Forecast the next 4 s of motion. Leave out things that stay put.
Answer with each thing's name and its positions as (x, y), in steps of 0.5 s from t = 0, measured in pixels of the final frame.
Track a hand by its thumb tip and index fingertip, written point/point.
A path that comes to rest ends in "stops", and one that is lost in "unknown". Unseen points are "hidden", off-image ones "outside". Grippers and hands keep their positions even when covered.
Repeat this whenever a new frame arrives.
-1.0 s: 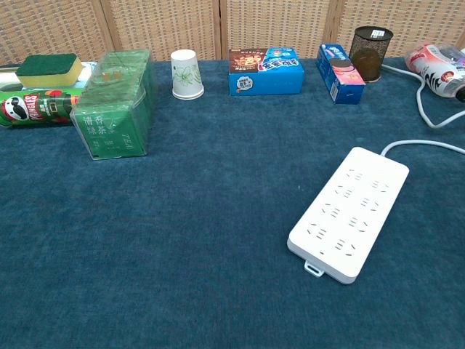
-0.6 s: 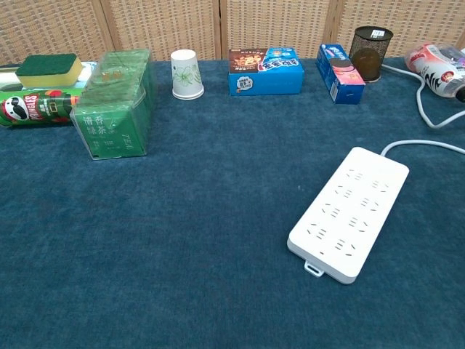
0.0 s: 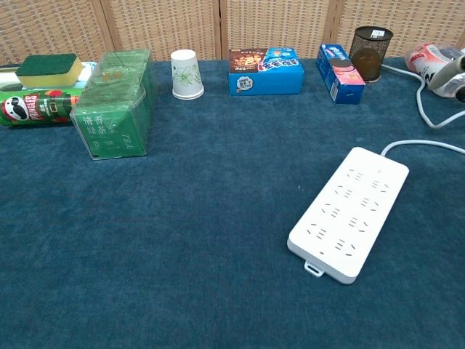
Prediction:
five-fingered robot hand: (464, 100)/(431, 88) (428, 141)/(386, 135) (415, 163)/(379, 158) (405, 167)/(372, 163) (405, 170)/(373, 168) (403, 171)/(371, 169) (403, 145)/(370, 142) (455, 39)/(427, 31) outside

